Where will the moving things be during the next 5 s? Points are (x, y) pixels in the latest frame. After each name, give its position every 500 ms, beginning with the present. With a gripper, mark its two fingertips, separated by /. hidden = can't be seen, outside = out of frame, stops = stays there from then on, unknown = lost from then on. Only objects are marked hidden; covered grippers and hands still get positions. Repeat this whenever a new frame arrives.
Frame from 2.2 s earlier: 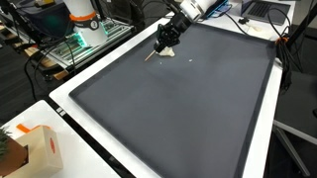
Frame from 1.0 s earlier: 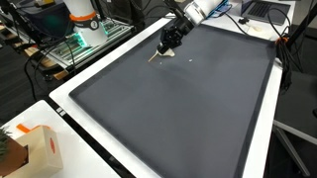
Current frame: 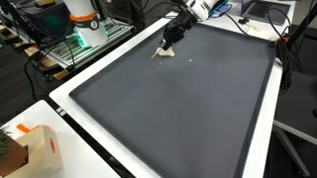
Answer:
thin wooden stick: (157, 52) (163, 46) (168, 39) (172, 35) (172, 33) (171, 36) (170, 39) (171, 39) (170, 41) (170, 42) (170, 44)
gripper: (162, 48)/(163, 48) (168, 41)/(169, 40) (174, 34)/(175, 33) (174, 29)/(175, 28) (174, 29)/(175, 27) (172, 33)/(173, 32) (172, 35)/(173, 34) (173, 36)/(174, 34) (172, 38)/(173, 37) (173, 39)/(173, 38) (172, 41)/(172, 40)

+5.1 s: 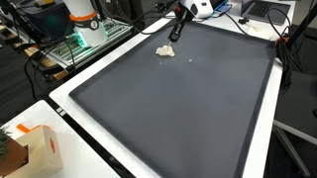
thin wooden stick: (170, 44) (170, 45) (169, 46) (170, 44) (171, 39) (172, 29) (172, 26) (172, 27) (169, 37) (161, 43) (154, 44)
gripper: (172, 41)/(172, 40) (172, 43)/(172, 41) (171, 44)/(172, 42) (171, 43)/(171, 42) (173, 36)/(174, 35) (173, 25)/(174, 23) (174, 19)/(174, 17) (174, 20)/(175, 18) (171, 32)/(173, 32) (163, 38)/(165, 38) (156, 39)/(159, 40)

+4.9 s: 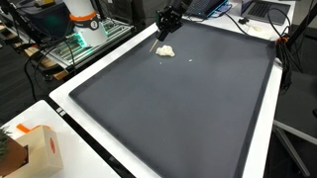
thin wooden stick: (155, 44) (152, 45) (151, 48) (150, 51) (150, 54) (150, 56) (150, 56) (151, 56) (152, 53) (153, 48) (155, 45)
gripper: (158, 39)/(160, 39) (155, 41)/(157, 42) (154, 43)/(156, 44) (154, 46)/(156, 47) (154, 49)/(156, 51) (154, 52)/(156, 53) (155, 52)/(156, 53) (156, 52)/(157, 53) (156, 49)/(158, 50) (157, 45)/(158, 45) (157, 43)/(159, 42)

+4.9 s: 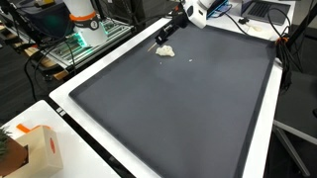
thin wooden stick: (154, 45) (158, 44) (163, 42) (168, 41) (172, 41) (174, 41) (175, 42) stops
gripper: (157, 43)/(158, 43) (160, 43)/(161, 42) (165, 39)/(166, 38) (170, 37)/(171, 36) (172, 38)/(174, 36) (173, 38)/(174, 36) stops

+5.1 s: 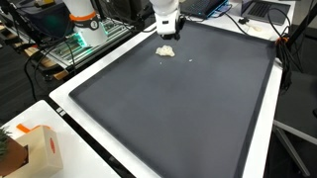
thin wooden stick: (177, 42) (179, 38) (178, 32) (175, 26) (170, 23) (169, 22) (167, 26) (164, 33) (164, 38) (164, 40) (165, 42)
gripper: (175, 39)/(176, 37) (176, 35)/(178, 33) (177, 29)/(179, 27) (173, 22)/(175, 20) (169, 17)/(171, 15) (168, 15)/(170, 14) (166, 22)/(168, 20) (163, 29)/(164, 28) (164, 34)/(165, 32) (165, 37)/(166, 35) (165, 38)/(166, 36)

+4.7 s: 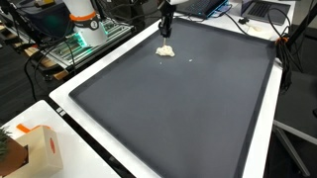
thin wooden stick: (164, 41) (165, 43) (165, 44) (165, 45) (165, 46) (165, 44) (165, 39) (166, 31) (167, 24) (170, 19) (169, 21)
gripper: (165, 37)/(166, 36) (165, 38)/(166, 37) (165, 40)/(166, 39) (165, 42)/(166, 40) (165, 42)/(166, 40) (166, 41)/(166, 40) (167, 36)/(167, 34) (166, 26)/(167, 24) (168, 17)/(169, 16) (170, 13)/(171, 12) (169, 15)/(171, 14)

